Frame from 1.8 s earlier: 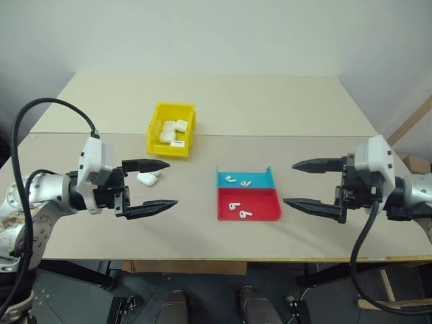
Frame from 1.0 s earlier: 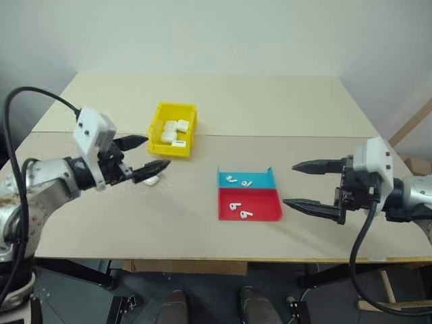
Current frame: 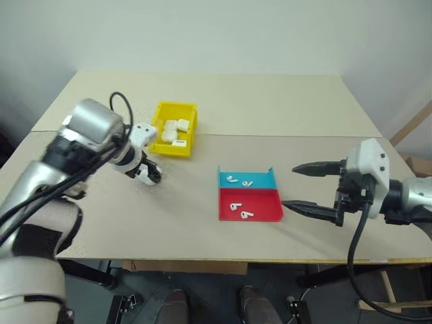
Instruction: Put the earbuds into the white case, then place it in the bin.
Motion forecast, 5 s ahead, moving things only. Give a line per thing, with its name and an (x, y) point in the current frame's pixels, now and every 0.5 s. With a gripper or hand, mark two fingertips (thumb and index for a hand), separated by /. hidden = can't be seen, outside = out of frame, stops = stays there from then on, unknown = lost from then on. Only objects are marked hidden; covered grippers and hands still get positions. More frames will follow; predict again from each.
white earbud charging case: (150, 175) (150, 175) (150, 175) (147, 174) (143, 173) (157, 137) (178, 159) (184, 189) (186, 195) stops
left gripper: (144, 169)/(159, 181) (145, 169)/(161, 180) (146, 170)/(163, 180) (142, 170)/(158, 180) (138, 170)/(152, 180) (158, 133)/(171, 146) (187, 150)/(190, 177) (198, 178)/(193, 211) (200, 184)/(194, 217) stops
right gripper: (292, 170)/(280, 202) (295, 170)/(283, 202) (298, 169)/(286, 202) (298, 170)/(285, 203) (297, 172)/(284, 204) (285, 167)/(274, 198) (267, 178)/(262, 202) (249, 199)/(249, 216) (243, 209)/(243, 222) (243, 213)/(247, 220) (245, 211)/(252, 214)

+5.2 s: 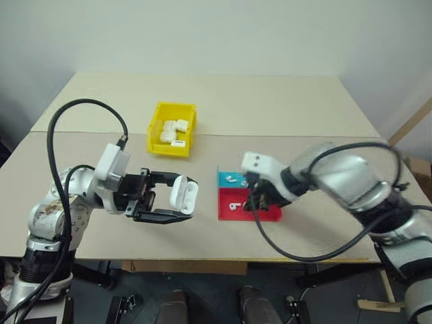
white earbud charging case: (184, 195) (192, 171) (194, 163) (193, 161) (194, 160) (194, 163) (196, 162) (197, 159) (189, 164) (182, 170) (177, 177)
white earbud: hidden (232, 132) (199, 143) (192, 146) (195, 147) (196, 151) (200, 153) (204, 154) (195, 158) (188, 164) (183, 171)
left gripper: (197, 183)/(192, 217) (203, 162)/(202, 191) (204, 154)/(204, 182) (203, 152)/(204, 179) (203, 151)/(205, 178) (205, 154)/(207, 181) (206, 153)/(208, 180) (208, 151)/(209, 178) (199, 154)/(200, 183) (192, 160)/(194, 190) (187, 165)/(190, 197)
right gripper: (246, 206)/(252, 209) (232, 141)/(229, 148) (197, 138)/(192, 146) (190, 141)/(185, 148) (193, 141)/(189, 149) (195, 144)/(190, 155) (203, 138)/(193, 157) (212, 130)/(196, 159) (237, 134)/(228, 154) (237, 158)/(237, 171) (237, 178)/(243, 186)
human hand: outside outside outside (72, 39)/(71, 55) (108, 91)/(105, 103) (92, 102)/(91, 117) outside outside outside outside outside

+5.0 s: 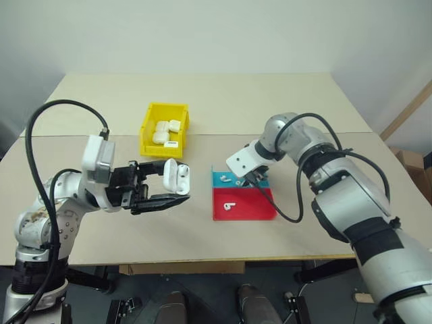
white earbud charging case: (177, 177) (176, 177) (176, 177) (175, 165) (188, 146) (196, 136) (196, 138) (196, 139) (199, 141) (206, 147) (202, 143)
white earbud: (183, 171) (182, 171) (181, 171) (181, 159) (195, 141) hidden (203, 131) (204, 133) (206, 136) (212, 142) (215, 144)
white earbud: (240, 183) (239, 184) (238, 184) (240, 156) (230, 104) (198, 129) (199, 136) (201, 142) (205, 147) (211, 152) (214, 155)
left gripper: (187, 165)/(190, 197) (186, 165)/(189, 197) (186, 165)/(188, 196) (185, 154)/(189, 184) (196, 136)/(202, 163) (203, 128)/(210, 154) (203, 129)/(209, 156) (203, 130)/(209, 157) (206, 132)/(212, 158) (213, 139)/(217, 164) (205, 136)/(212, 158)
right gripper: (237, 178)/(243, 186) (237, 180)/(241, 186) (236, 182)/(240, 187) (239, 153)/(239, 159) (230, 101)/(223, 110) (199, 125)/(192, 134) (200, 132)/(193, 142) (203, 136)/(193, 153) (204, 134)/(193, 155) (198, 128)/(195, 136) (193, 131)/(194, 135)

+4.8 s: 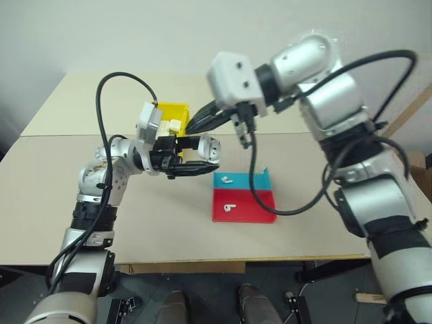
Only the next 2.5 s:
white earbud charging case: (209, 149) (190, 134) (171, 120) (162, 111) (178, 129) (180, 133)
left gripper: (215, 141)/(219, 167) (190, 129)/(200, 146) (166, 116)/(181, 124) (153, 109)/(172, 111) (151, 112)/(182, 115) (153, 138)/(174, 162)
right gripper: (186, 129)/(186, 133) (205, 134)/(205, 138) (225, 139)/(223, 142) (240, 142)/(238, 145) (239, 144)/(237, 147) (254, 157)/(252, 160)

